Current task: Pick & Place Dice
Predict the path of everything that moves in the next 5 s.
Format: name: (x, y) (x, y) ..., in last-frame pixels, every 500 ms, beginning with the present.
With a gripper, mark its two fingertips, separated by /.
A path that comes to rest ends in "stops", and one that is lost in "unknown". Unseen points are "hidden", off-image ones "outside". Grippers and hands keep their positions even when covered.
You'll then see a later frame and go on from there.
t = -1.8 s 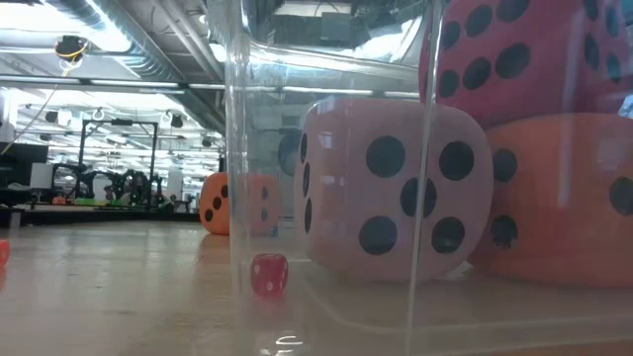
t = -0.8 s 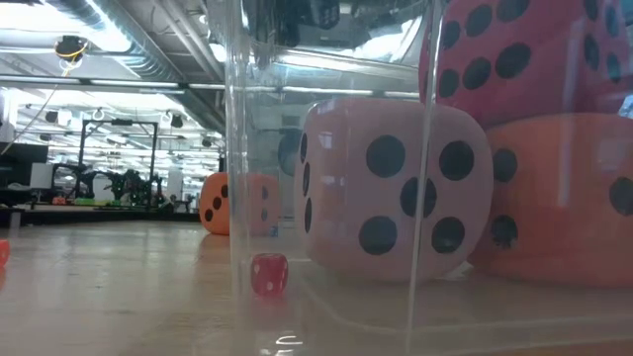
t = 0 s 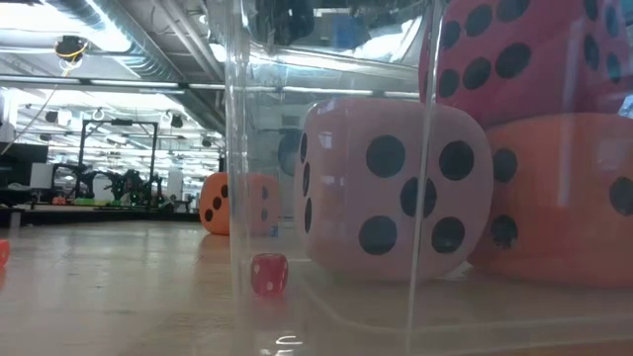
blue die with white pips: (349, 32) (432, 140) (515, 248) (548, 292) stops
small orange die: (1, 254) (1, 254) (1, 254) (1, 254) (1, 254) (1, 254) (1, 254) (1, 254) (1, 254) (16, 252) (15, 253)
robot's left gripper: outside (352, 2)/outside outside (138, 7)/outside (13, 129)/outside (7, 195)/outside (25, 223)/outside (36, 240)/outside (36, 270)/outside (18, 275)/outside (4, 280)/(1, 280)

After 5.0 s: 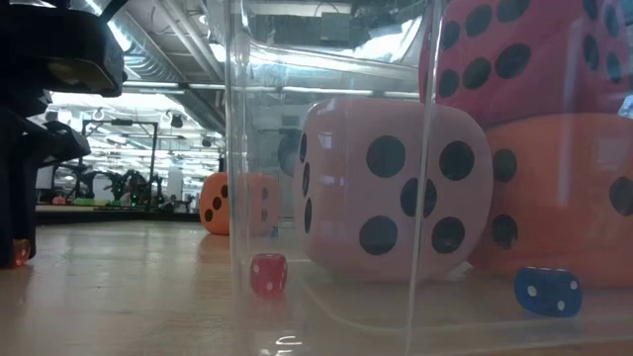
small orange die: (15, 253) (127, 143) hidden hidden hidden hidden (350, 37) hidden hidden hidden hidden
robot's left gripper: (4, 280)/(1, 280) (136, 137)/(135, 136) outside outside outside (359, 40)/(359, 37) (355, 37)/(355, 34) outside outside outside outside

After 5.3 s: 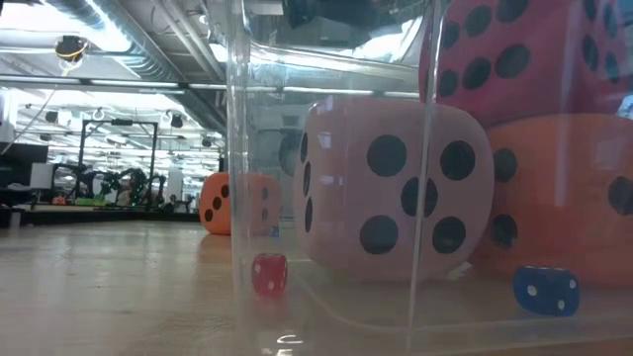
robot's left gripper: (375, 23)/outside (381, 24)/outside (393, 14)/outside outside outside outside (294, 45)/(295, 26) (238, 98)/(232, 93) (221, 154)/(211, 152) (233, 155)/(223, 153) (241, 152)/(229, 154)

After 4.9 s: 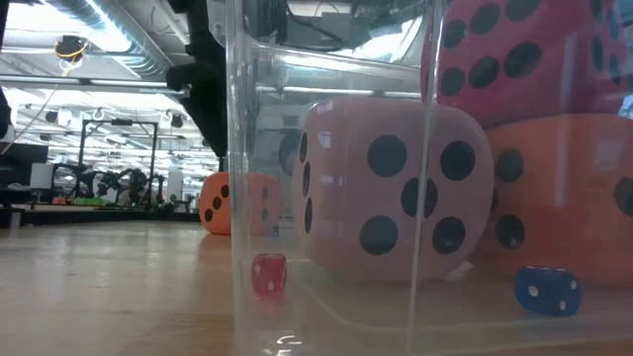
large orange foam die: (239, 204) (239, 204) (259, 205) (272, 206) (279, 206) (283, 205) (282, 196) (287, 144) (315, 41) (369, 2) (440, 5)
robot's left gripper: (237, 154)/(225, 154) (240, 157)/(220, 166) (254, 173)/(238, 192) (264, 184)/(249, 209) (250, 203)/(245, 210) (241, 211)/(241, 211) (259, 169)/(259, 169) (272, 111)/(272, 111) outside outside outside

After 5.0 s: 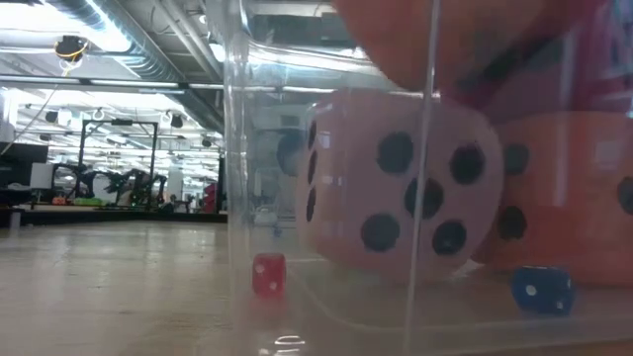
robot's left gripper: outside outside outside (253, 78)/(262, 71) (257, 161)/(271, 152) (272, 194)/(285, 187) (270, 220)/(279, 221) (271, 219)/(280, 220) (280, 217)/(280, 217) stops

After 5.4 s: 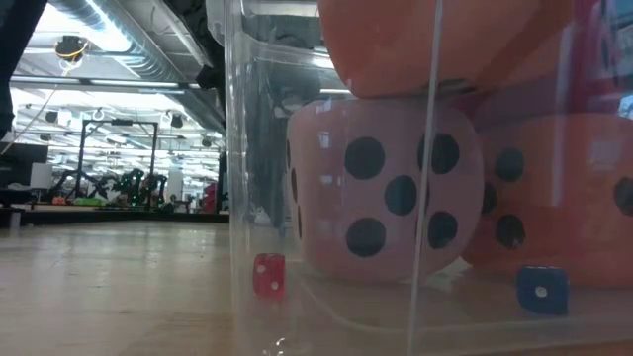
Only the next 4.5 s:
robot's left gripper: (283, 215)/(281, 219) (277, 238)/(276, 240) (281, 238)/(283, 239) (277, 239)/(277, 241) (270, 239)/(270, 240) (265, 187)/(265, 186) (283, 71)/(284, 69) outside outside outside
robot's right gripper: outside outside outside outside outside outside outside outside/(502, 1) outside/(500, 6) outside

